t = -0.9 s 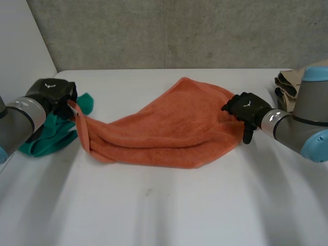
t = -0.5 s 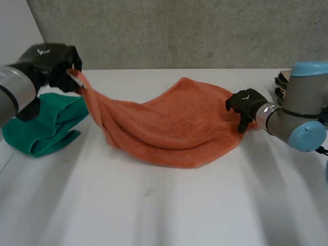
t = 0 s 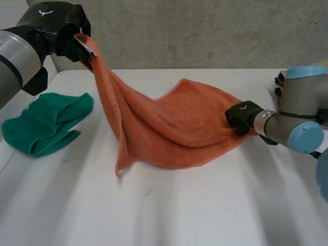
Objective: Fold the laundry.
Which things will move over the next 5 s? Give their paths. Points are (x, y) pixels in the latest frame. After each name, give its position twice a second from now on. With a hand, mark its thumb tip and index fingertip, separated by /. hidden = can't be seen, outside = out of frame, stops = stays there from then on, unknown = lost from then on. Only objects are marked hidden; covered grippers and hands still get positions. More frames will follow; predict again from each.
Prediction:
orange towel: (163, 122) (167, 125) (172, 127) (166, 78) (169, 91) (171, 123) (169, 122) (172, 140) (187, 75) (192, 47) (186, 87)
left robot hand: (86, 55)/(88, 40) outside outside outside (83, 134)/(94, 115) (91, 129)/(104, 95) (85, 137)/(93, 110) (63, 165)/(72, 152) outside outside outside
right robot hand: (239, 133)/(232, 126) (222, 129)/(216, 118) (206, 125)/(200, 109) (239, 60)/(236, 46) (252, 98)/(247, 87) (243, 152)/(236, 141) (246, 152)/(239, 141) (268, 174)/(254, 163) outside outside outside

